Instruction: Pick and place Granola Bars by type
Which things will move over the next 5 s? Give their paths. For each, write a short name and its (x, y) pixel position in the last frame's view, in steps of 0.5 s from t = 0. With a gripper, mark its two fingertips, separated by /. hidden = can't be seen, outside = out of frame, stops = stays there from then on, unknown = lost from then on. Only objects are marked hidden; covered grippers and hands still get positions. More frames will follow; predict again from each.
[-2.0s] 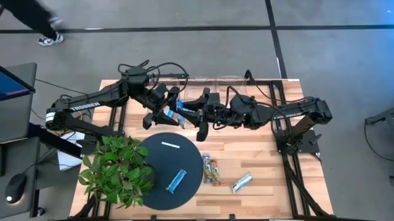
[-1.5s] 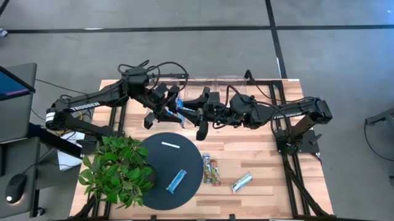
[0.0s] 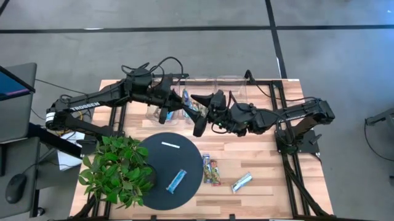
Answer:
blue granola bar: (186, 102) (186, 101) (186, 101) (187, 101) (187, 101) (188, 101) (203, 110) hidden (233, 102) (228, 104) (221, 106)
robot's left gripper: (189, 104)/(189, 106) (189, 102)/(189, 104) (189, 100)/(189, 103) (189, 100)/(189, 103) (188, 100)/(188, 106) (183, 100)/(184, 110) (178, 101)/(179, 110) (179, 100)/(180, 109) (182, 97)/(184, 106) stops
robot's right gripper: (183, 106)/(191, 96) (184, 100)/(192, 92) (187, 97)/(189, 95) (187, 96)/(188, 96) (188, 96)/(188, 95) (189, 98)/(189, 98) (206, 109)/(206, 109) (227, 105)/(227, 105) (232, 99)/(232, 99) (227, 100)/(227, 100) (219, 104)/(219, 104)

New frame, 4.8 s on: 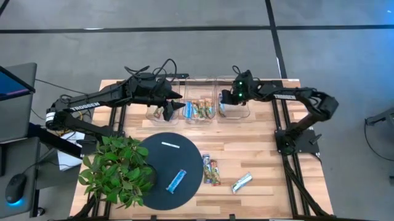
robot's left gripper: (183, 97)/(185, 104) (182, 96)/(185, 103) (182, 96)/(185, 103) (181, 96)/(184, 104) (179, 98)/(182, 106) (179, 105)/(181, 114) (177, 107)/(178, 116) (175, 109)/(175, 118) stops
robot's right gripper: (221, 102)/(221, 102) (219, 102)/(220, 103) (220, 100)/(223, 101) (226, 92)/(227, 91) (234, 142)/(234, 139) (225, 157)/(226, 153) (209, 168)/(210, 164) (204, 170)/(207, 167) (204, 170)/(208, 168) (201, 170)/(208, 166) (194, 168)/(199, 164)

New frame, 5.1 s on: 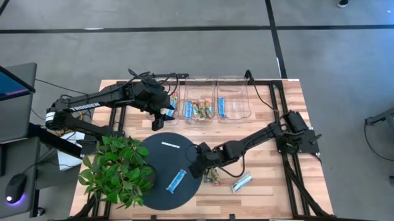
blue and green granola bar: (207, 168) (211, 167) (215, 165) (219, 163) (221, 163) (222, 163) (222, 163) (219, 160) (217, 157) (216, 145) (215, 131)
red and green granola bar: (215, 173) (219, 172) (223, 172) (227, 171) (229, 171) (229, 171) (231, 172) (234, 170) (236, 168) stops
robot's right gripper: (193, 167)/(198, 164) (199, 166)/(204, 162) (205, 166)/(209, 163) (219, 160)/(223, 158) (218, 159)/(226, 155) (218, 161)/(227, 157) (218, 161)/(225, 158) (220, 159)/(223, 156) (212, 153)/(215, 150) (202, 148)/(204, 145) (194, 135)/(196, 132)

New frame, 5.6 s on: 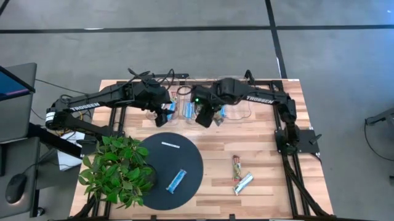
blue and green granola bar: (215, 115) (227, 93) (233, 95) (235, 99) (235, 105) stops
robot's left gripper: (172, 103)/(174, 112) (172, 102)/(174, 110) (171, 101)/(174, 109) (171, 101)/(175, 109) (171, 101)/(175, 109) (171, 101)/(175, 109) (173, 99)/(177, 107) (173, 100)/(177, 108) (176, 114)/(176, 124) (181, 127)/(178, 136) (166, 108)/(165, 117)
robot's right gripper: (205, 112)/(207, 108) (219, 89)/(222, 85) (227, 89)/(230, 87) (228, 95)/(232, 93) (227, 96)/(233, 91) (236, 94)/(241, 87) (244, 131)/(247, 122) (242, 171)/(244, 161) (243, 181)/(248, 172) (226, 166)/(231, 158) (188, 165)/(188, 158)

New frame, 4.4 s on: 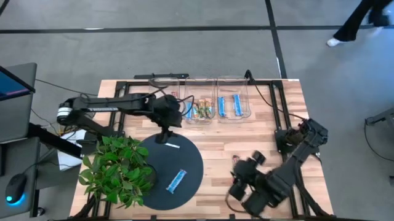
blue granola bar: (176, 181) (176, 181) (176, 181) (176, 181) (176, 181) (176, 181) (175, 180) (176, 175) (185, 161) (202, 142) hidden
robot's left gripper: (181, 128)/(178, 137) (169, 113)/(168, 122) (156, 94)/(156, 103) (152, 91)/(153, 100) stops
robot's right gripper: (232, 171)/(237, 163) (191, 164)/(192, 156) (185, 174)/(183, 169) (177, 179)/(172, 171) (178, 183)/(172, 173) (180, 183)/(174, 174) (180, 179)/(178, 175) (177, 175)/(176, 172) (191, 163)/(190, 160) (205, 142)/(207, 139) (223, 128)/(226, 126)

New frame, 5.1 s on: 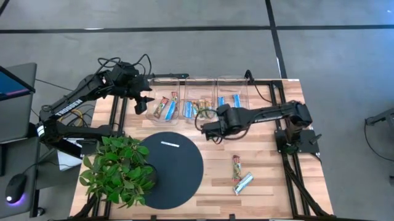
robot's left gripper: (152, 90)/(154, 99) (152, 90)/(155, 99) (153, 89)/(156, 97) (157, 88)/(160, 95) (163, 88)/(166, 95) (168, 92)/(170, 100) (174, 95)/(176, 103) (178, 100)/(179, 109) (177, 102)/(177, 110) (175, 103)/(176, 112) (174, 104)/(175, 112)
robot's right gripper: (225, 124)/(229, 122) (234, 106)/(237, 106) (228, 100)/(232, 99) (229, 103)/(237, 101) (224, 109)/(233, 103) (228, 139)/(234, 130) (236, 166)/(243, 157) (238, 176)/(247, 170) (242, 197)/(251, 191) (246, 204)/(256, 201) (237, 190)/(245, 185)

